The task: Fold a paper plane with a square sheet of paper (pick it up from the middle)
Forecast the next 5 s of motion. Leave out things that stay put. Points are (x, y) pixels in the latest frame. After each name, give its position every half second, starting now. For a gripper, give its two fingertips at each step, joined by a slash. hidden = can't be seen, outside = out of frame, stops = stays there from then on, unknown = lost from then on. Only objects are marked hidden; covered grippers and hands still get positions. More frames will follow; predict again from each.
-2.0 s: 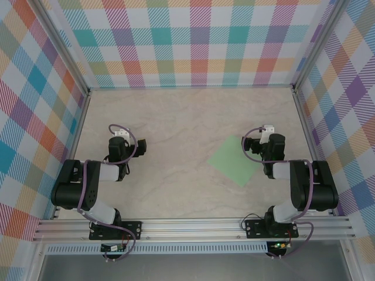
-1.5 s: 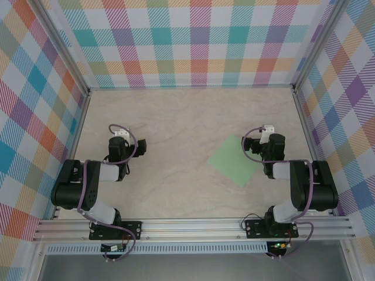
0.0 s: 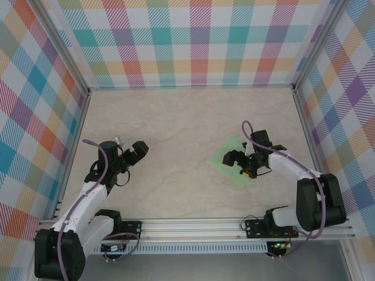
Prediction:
green square paper sheet: (237, 160) (226, 157) (219, 156) (219, 156) (218, 161) (212, 170) stops
robot's left gripper: (133, 157)/(146, 146) (141, 162)/(154, 152) (142, 161)/(156, 151) (145, 166)/(159, 155) (141, 175)/(153, 163) (142, 180)/(153, 168) (145, 184)/(159, 171) (156, 171)/(172, 163) (157, 166)/(173, 157) stops
robot's right gripper: (224, 164)/(239, 172) (214, 164)/(228, 173) (203, 153)/(216, 164) (216, 144)/(231, 149) (218, 159)/(232, 168) (213, 162)/(227, 173) (210, 168)/(226, 174) (204, 161)/(224, 165) (201, 164)/(221, 163) (201, 168)/(221, 166) (198, 163)/(218, 162)

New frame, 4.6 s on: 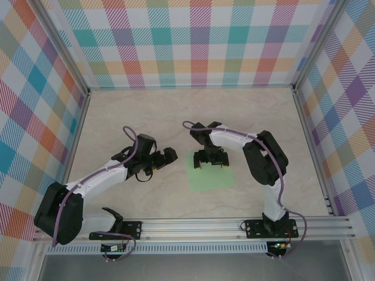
green square paper sheet: (210, 170) (210, 170) (210, 170) (210, 170) (209, 169) (208, 168) (203, 164) (187, 160) (190, 166) (193, 170) (193, 170)
robot's right gripper: (201, 168)/(221, 166) (197, 163)/(218, 162) (198, 168)/(218, 166) (198, 168)/(218, 166) (198, 168)/(217, 166) (201, 168)/(213, 166) (198, 156)/(203, 156) (188, 157)/(192, 160) (192, 163)/(196, 166) (195, 166)/(199, 170) (194, 164)/(199, 168)

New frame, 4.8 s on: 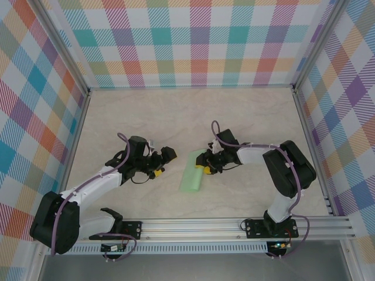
robot's left gripper: (164, 169)/(176, 157) (168, 167)/(177, 159) (184, 170)/(188, 167) (190, 170)/(193, 168) (188, 170)/(193, 167) (179, 167)/(186, 163) (177, 166)/(184, 162) (176, 166)/(184, 162) (176, 166)/(183, 162) (177, 168)/(185, 164) (175, 168)/(182, 164)
robot's right gripper: (195, 166)/(199, 170) (193, 165)/(199, 168) (194, 164)/(201, 169) (196, 164)/(206, 169) (201, 170)/(208, 173) (202, 172)/(210, 174) (201, 170)/(209, 173) (200, 165)/(207, 167) (197, 163)/(205, 163) (199, 164)/(208, 165) (200, 166)/(209, 168)

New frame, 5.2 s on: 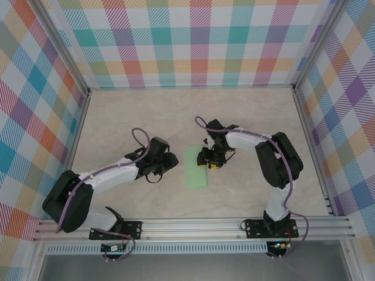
robot's left gripper: (169, 166)/(175, 162) (160, 167)/(167, 162) (161, 167)/(168, 162) (163, 168)/(170, 163) (164, 167)/(172, 163) (174, 166)/(175, 165) (184, 165)/(184, 165) (189, 165)/(189, 165) (188, 165)/(188, 165) (172, 155)/(172, 155) (156, 166)/(156, 166)

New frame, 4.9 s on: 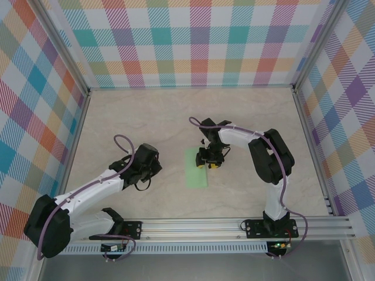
robot's left gripper: (156, 166)/(156, 166) (158, 166)/(158, 166) (177, 161)/(177, 161) (185, 160)/(185, 160) (173, 155)/(173, 155) (172, 156)/(172, 156) (186, 164)/(186, 164) (189, 166)/(189, 166) stops

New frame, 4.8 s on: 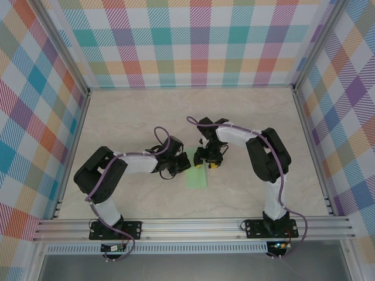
robot's right gripper: (199, 167)/(210, 167) (203, 158)/(205, 158) (198, 163)/(199, 163) (203, 168)/(204, 168) (203, 168)/(204, 168) (204, 172)/(204, 172) (203, 171)/(204, 171) (203, 176)/(203, 177) (203, 177)/(204, 177) (203, 181)/(204, 181) (203, 180)/(204, 180)

